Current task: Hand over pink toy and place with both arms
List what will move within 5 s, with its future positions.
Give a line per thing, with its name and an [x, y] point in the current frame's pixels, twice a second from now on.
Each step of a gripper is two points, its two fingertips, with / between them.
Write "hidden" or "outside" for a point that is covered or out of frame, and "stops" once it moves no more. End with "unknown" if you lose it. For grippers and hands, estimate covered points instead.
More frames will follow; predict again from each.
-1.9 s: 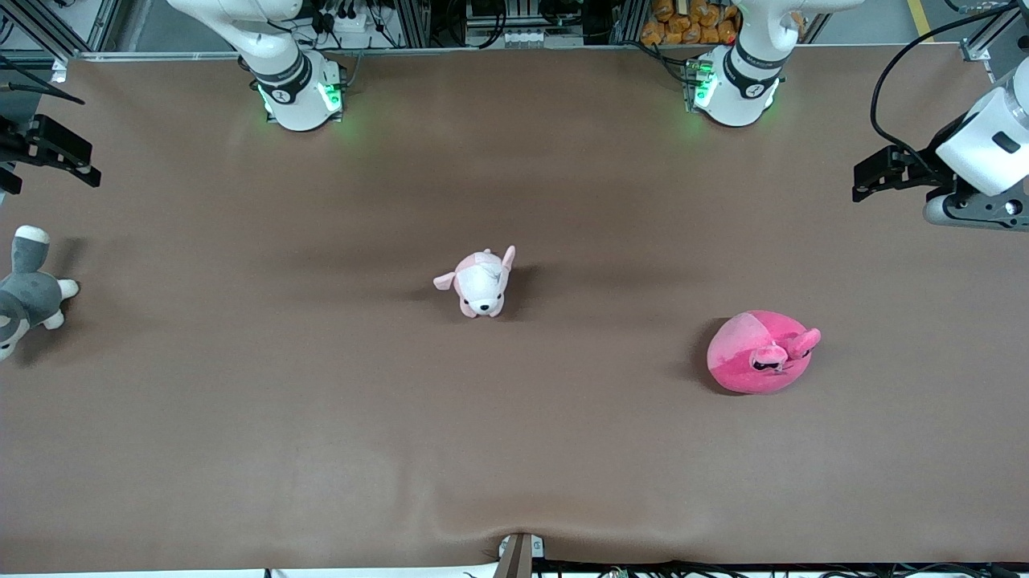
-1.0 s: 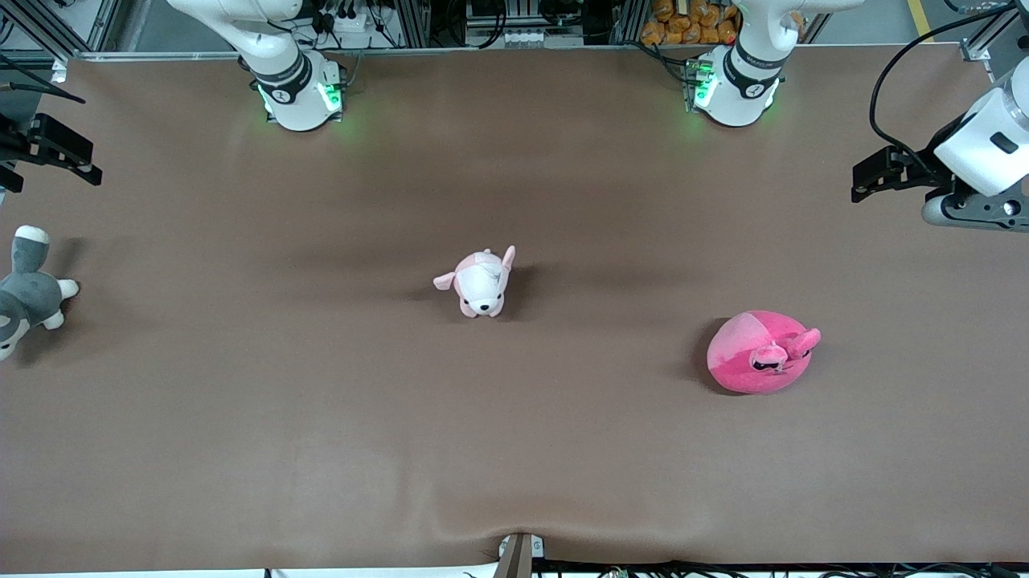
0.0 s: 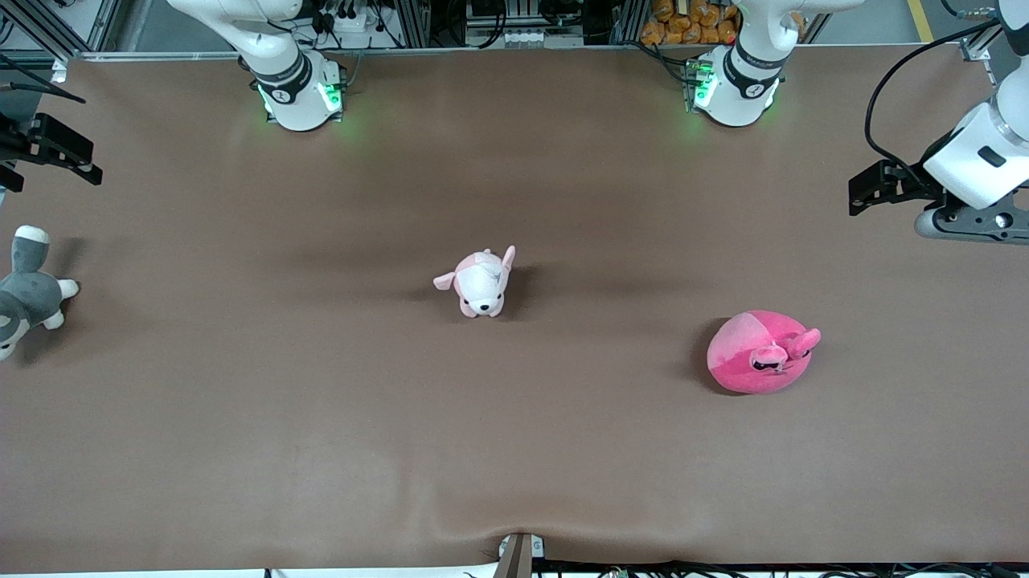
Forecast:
round bright pink plush toy: [761, 352] [761, 352] [761, 352] [761, 352] [761, 352] [761, 352] [761, 353] [735, 351] [693, 348] [651, 344] [578, 329]
robot's left gripper: [856, 215]/[926, 219] [851, 232]/[916, 220] [827, 265]/[875, 232] [827, 300]/[858, 259] [819, 338]/[826, 289] [820, 363]/[809, 314] [809, 367]/[798, 329] [805, 358]/[802, 350] [784, 359]/[782, 352] [678, 332]/[676, 325] [573, 299]/[572, 293]
robot's right gripper: [24, 185]/[98, 178] [24, 185]/[97, 178] [24, 185]/[97, 178] [24, 185]/[97, 178] [24, 185]/[97, 178] [25, 186]/[98, 179] [27, 188]/[100, 181] [68, 217]/[135, 209] [117, 260]/[179, 250] [195, 246]/[244, 255] [315, 223]/[354, 253]

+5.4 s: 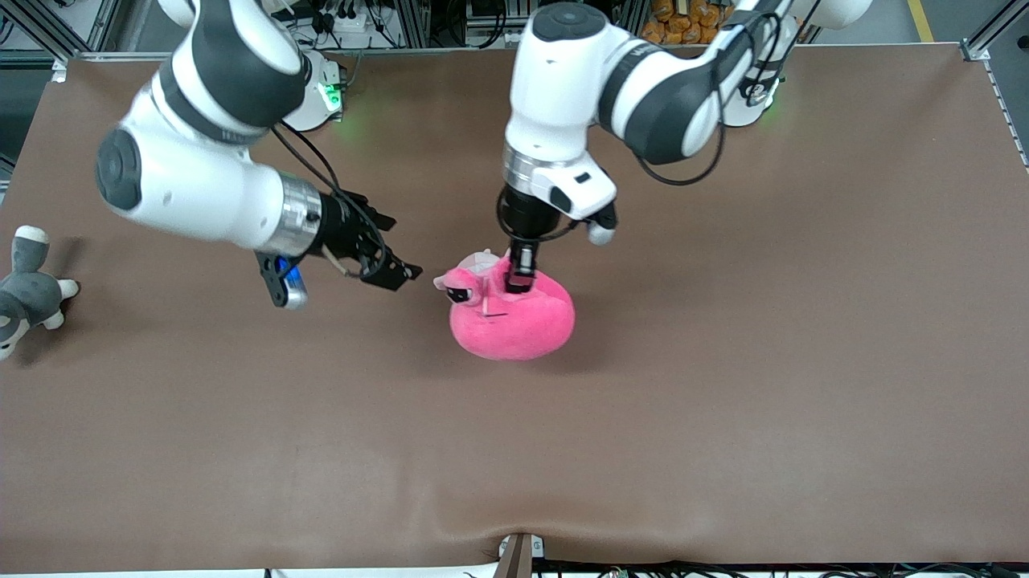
round bright pink plush toy: [510, 313] [492, 308] [482, 306] [481, 309] [460, 313] [350, 342] [266, 329] [234, 303] stops
robot's left gripper: [515, 287]/[515, 282] [488, 280]/[488, 275] [487, 282]/[487, 276] [492, 287]/[492, 281] [504, 307]/[505, 281] [589, 360]/[592, 313] [672, 380]/[679, 327] [732, 381]/[743, 328] [804, 351]/[827, 303] [859, 306]/[902, 271] [877, 237]/[939, 222]
robot's right gripper: [392, 226]/[418, 271] [416, 268]/[428, 319] [435, 275]/[440, 304] [440, 286]/[441, 292] [434, 292]/[434, 296] [324, 324]/[324, 329] [215, 319]/[216, 323] [188, 289]/[189, 292] [180, 283]/[184, 296] [112, 295]/[137, 324] [80, 234]/[124, 252]

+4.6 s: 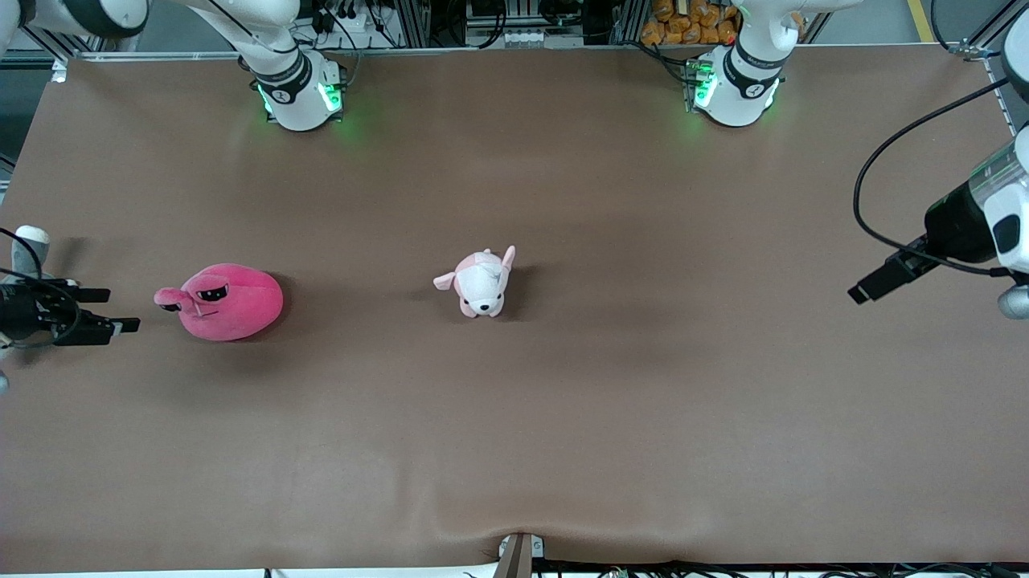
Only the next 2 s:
robot's left gripper: [860, 298]/[906, 267] [880, 226]/[944, 214] [876, 188]/[945, 192] stops
robot's right gripper: [108, 296]/[136, 323] [74, 222]/[122, 239] [53, 167]/[117, 167] [77, 163]/[145, 155] [46, 153]/[122, 140]

